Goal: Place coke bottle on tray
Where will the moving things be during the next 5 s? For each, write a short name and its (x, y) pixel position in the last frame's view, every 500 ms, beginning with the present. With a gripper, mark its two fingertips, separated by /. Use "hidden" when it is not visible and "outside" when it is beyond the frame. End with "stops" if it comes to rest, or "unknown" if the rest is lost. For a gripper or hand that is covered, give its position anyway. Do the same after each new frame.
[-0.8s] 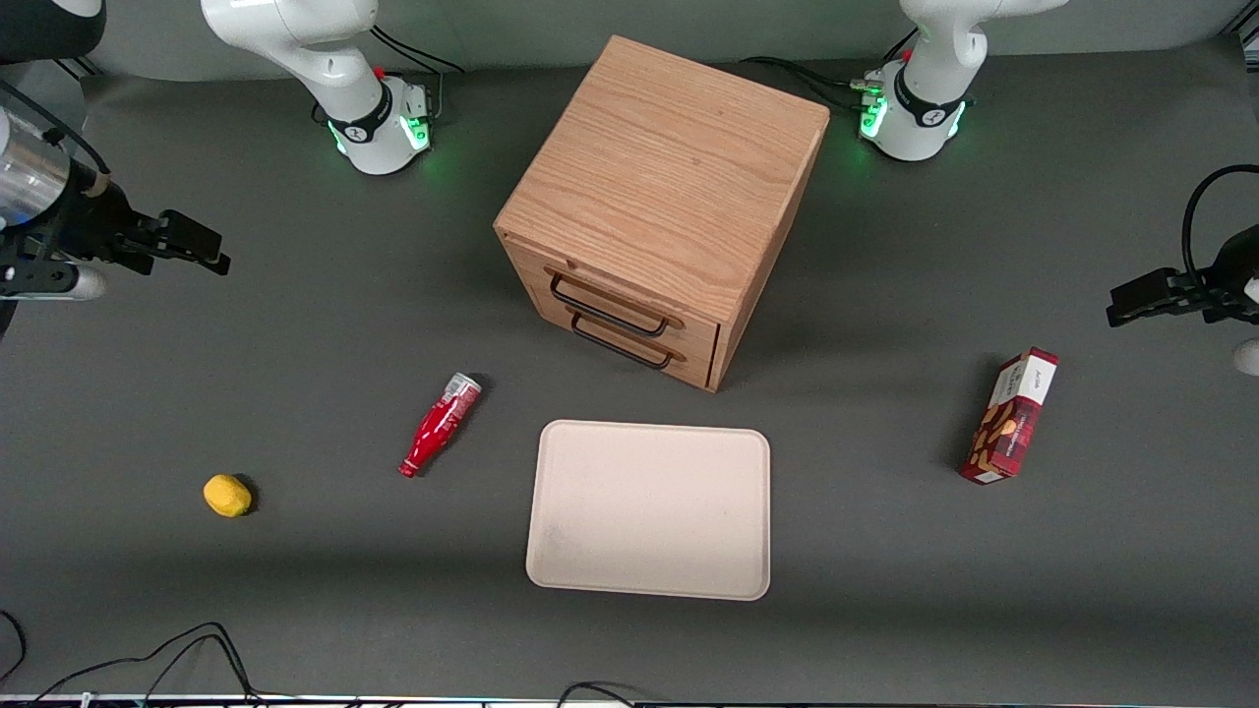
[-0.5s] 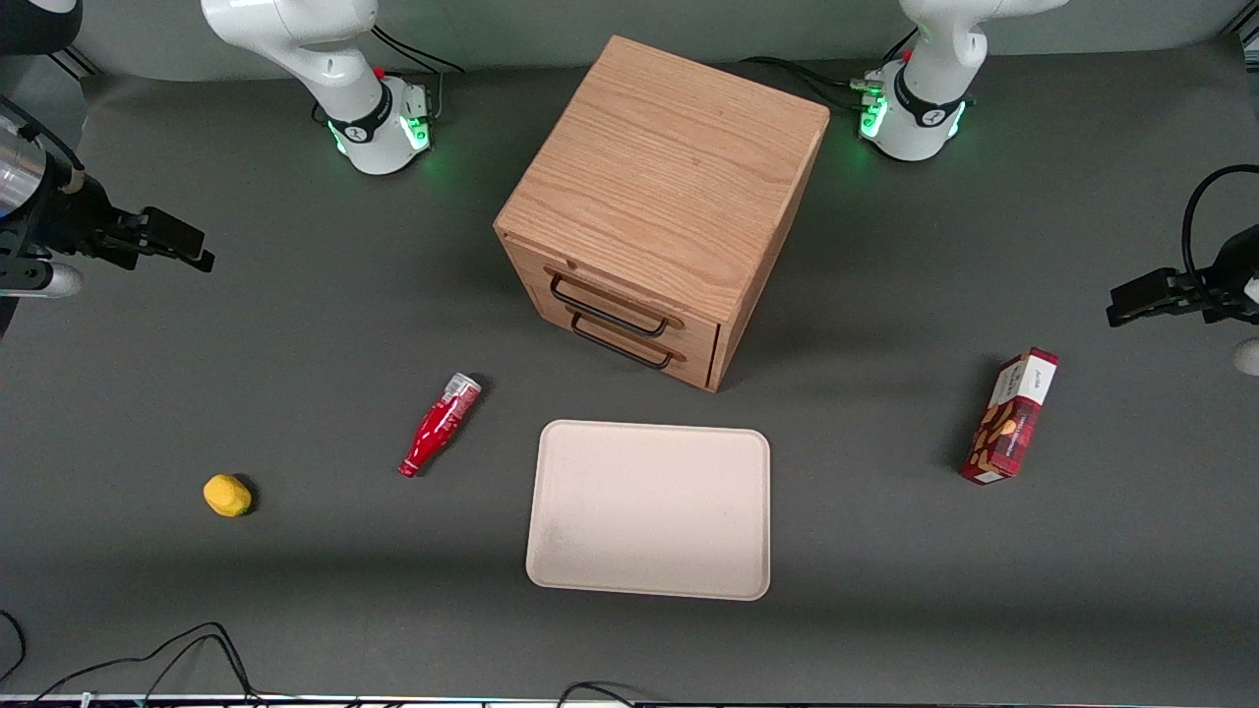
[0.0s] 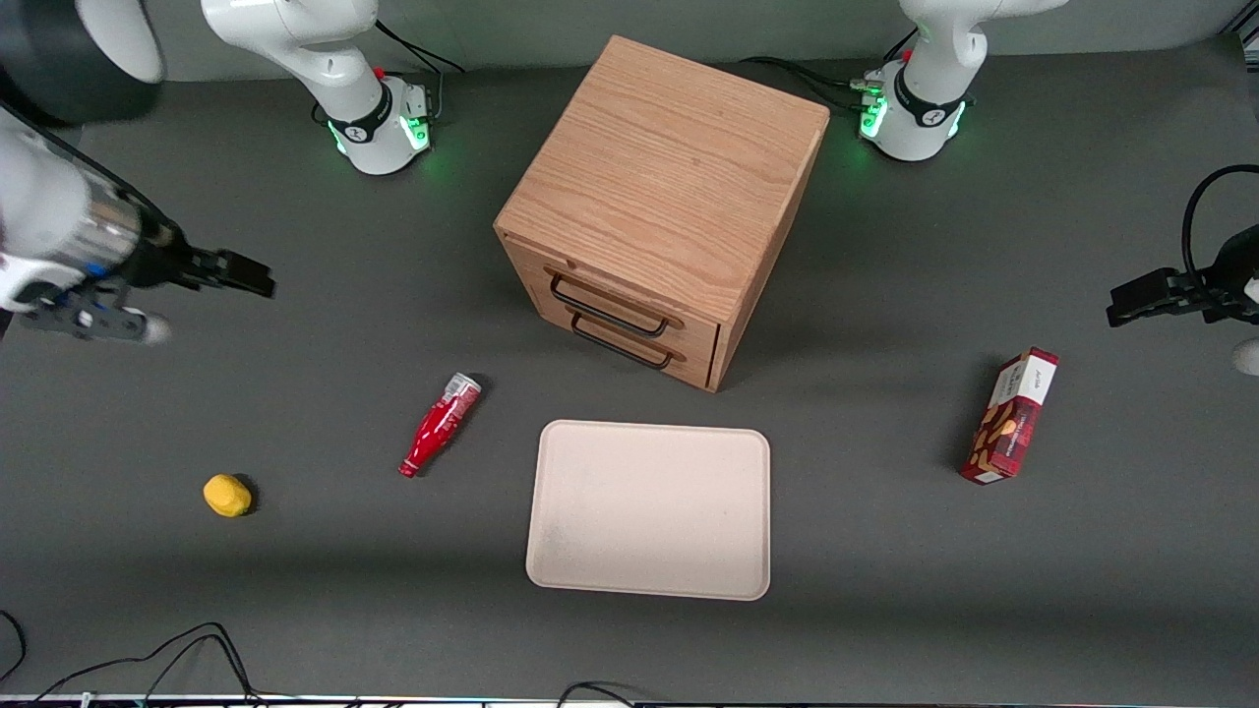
red coke bottle: (441, 423) (441, 423) (441, 423) (441, 423) (441, 423) (441, 423) (442, 423) (443, 421) (415, 418) (335, 369) (370, 384)
gripper: (207, 285)/(273, 292) (341, 380)/(396, 401) (405, 416)/(454, 440) (419, 420)/(464, 444) (424, 416)/(465, 440) (422, 413)/(464, 437) (422, 412)/(462, 435) (429, 415)/(454, 428) (411, 415)/(436, 429) (322, 358)/(354, 374) (287, 354)/(324, 370)

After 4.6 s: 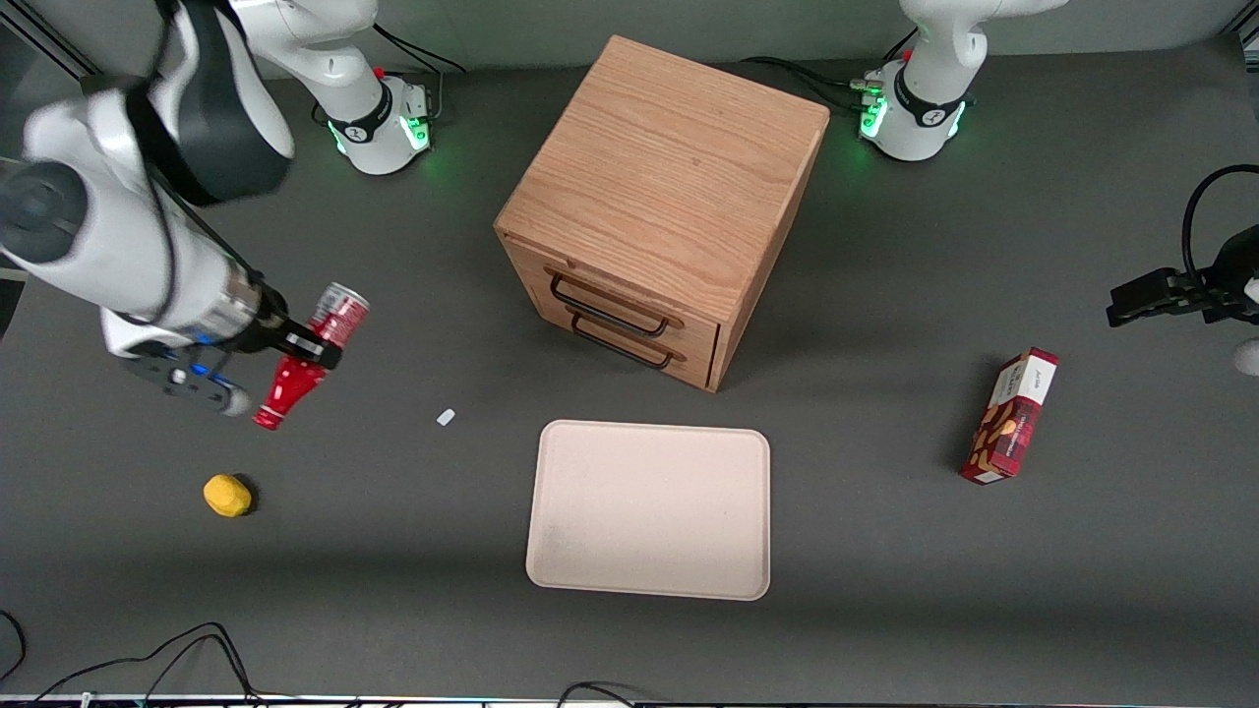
red coke bottle: (313, 354) (387, 393) (462, 432) (532, 469) (542, 477) (551, 484) stops
gripper: (298, 343)/(332, 359) (314, 373)/(351, 388) (456, 450)/(491, 457) (513, 466)/(545, 468) (524, 473)/(556, 473) (532, 479)/(563, 478) (529, 483)/(564, 483) (514, 487)/(567, 486) (490, 481)/(546, 482) (349, 408)/(414, 415) (212, 289)/(281, 289)

